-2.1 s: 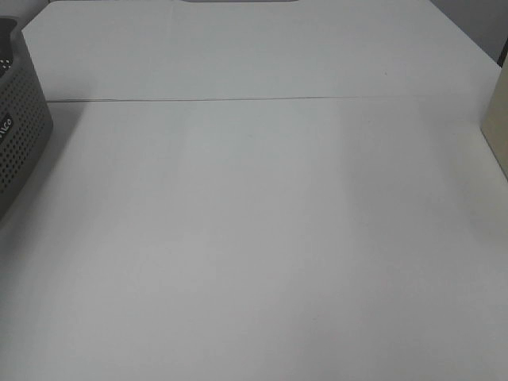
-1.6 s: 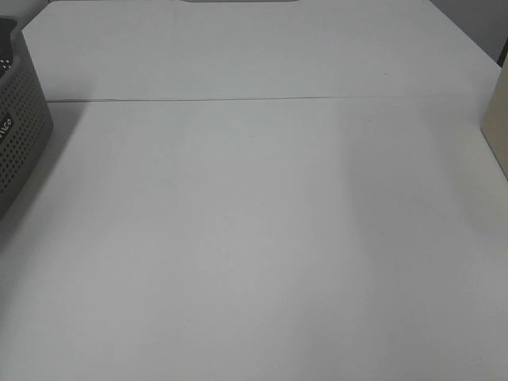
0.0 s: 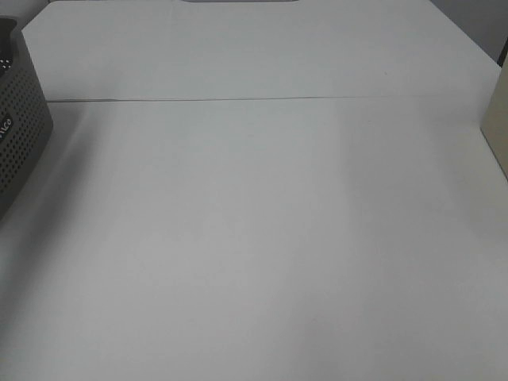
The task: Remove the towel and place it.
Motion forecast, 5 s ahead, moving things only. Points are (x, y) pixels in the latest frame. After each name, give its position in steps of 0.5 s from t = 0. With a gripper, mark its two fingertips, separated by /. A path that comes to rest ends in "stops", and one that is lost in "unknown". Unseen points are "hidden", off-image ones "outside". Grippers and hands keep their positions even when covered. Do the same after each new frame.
dark navy towel: hidden hidden (62, 49) (87, 65) (166, 64) (189, 68) (194, 70) (198, 71) (209, 79) (234, 90) (292, 101)
right gripper: outside outside outside (463, 125)/(459, 151) (342, 80)/(339, 105) (284, 94)/(283, 116) (287, 102)/(286, 120) (290, 111)/(290, 123) (311, 118)/(313, 128) (335, 124)/(338, 133) outside

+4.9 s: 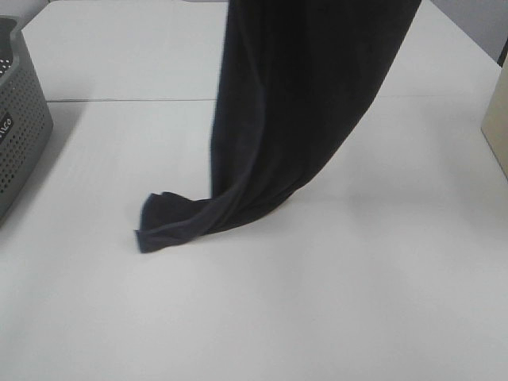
dark navy towel: (291, 103) (301, 85) (292, 69) (267, 62) (243, 63) (249, 57) (240, 60) (227, 65) (216, 78) (229, 155) (241, 225)
left gripper: outside outside outside outside outside outside outside outside outside (25, 163)/(30, 156) (34, 309)/(40, 301)
right gripper: outside outside outside outside outside outside outside outside outside (427, 115)/(435, 126) (461, 225)/(468, 236)

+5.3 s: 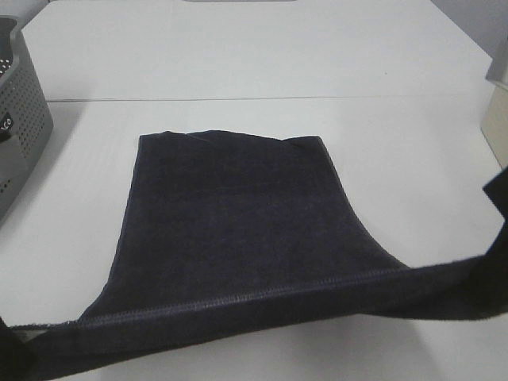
dark navy towel: (240, 250) (240, 278) stops
left gripper: (30, 367)/(36, 360) outside outside outside outside outside outside outside (120, 216)/(172, 227) (93, 162)/(144, 156) (106, 165)/(150, 155)
right gripper: (465, 292)/(471, 303) outside outside outside outside outside outside outside (357, 171)/(400, 189) (329, 131)/(369, 147) (319, 136)/(355, 154)

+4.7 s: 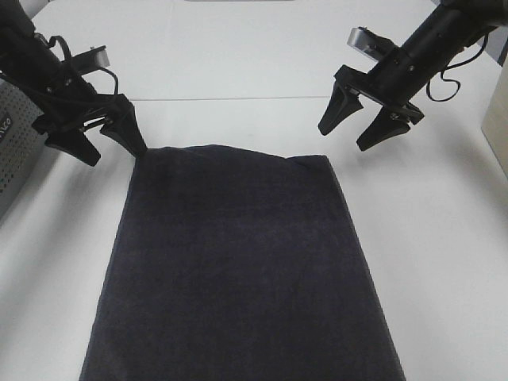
dark navy towel: (240, 280) (240, 280) (240, 280) (240, 280) (240, 280) (243, 275) (254, 260) (260, 251) (263, 250) stops
left gripper: (94, 164)/(143, 156) (111, 165)/(154, 155) (123, 165)/(161, 153) (149, 166)/(182, 157) (172, 168)/(193, 163) (179, 155)/(184, 153) (181, 109)/(185, 106) (188, 90)/(192, 86) (196, 103)/(200, 98) (199, 112)/(203, 106) (200, 114)/(205, 108)
right gripper: (322, 133)/(361, 149) (317, 137)/(352, 156) (313, 142)/(347, 161) (294, 157)/(326, 166) (285, 169)/(306, 170) (296, 157)/(301, 157) (298, 115)/(302, 116) (300, 92)/(305, 93) (303, 89)/(308, 90) (303, 92)/(308, 94) (301, 102)/(306, 104)

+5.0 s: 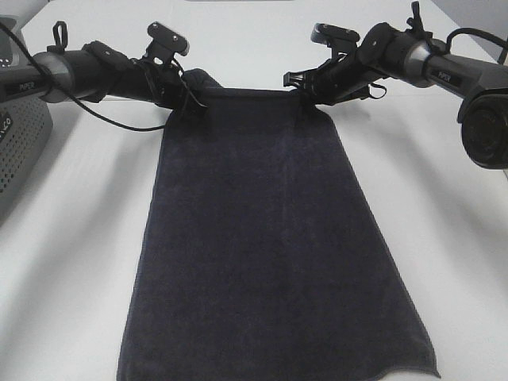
left gripper: (200, 114)/(205, 108) (197, 108)/(201, 101) (200, 109)/(204, 100) (203, 110)/(207, 100) (203, 110)/(208, 100) (203, 110)/(208, 100) (203, 110)/(208, 100) (186, 101)/(196, 93) (101, 57)/(139, 56) (17, 13)/(81, 20) outside
right gripper: (301, 102)/(306, 104) (295, 97)/(302, 103) (297, 97)/(303, 104) (299, 96)/(305, 103) (305, 92)/(311, 98) (309, 89)/(316, 96) (313, 88)/(319, 95) (321, 83)/(326, 90) outside outside outside

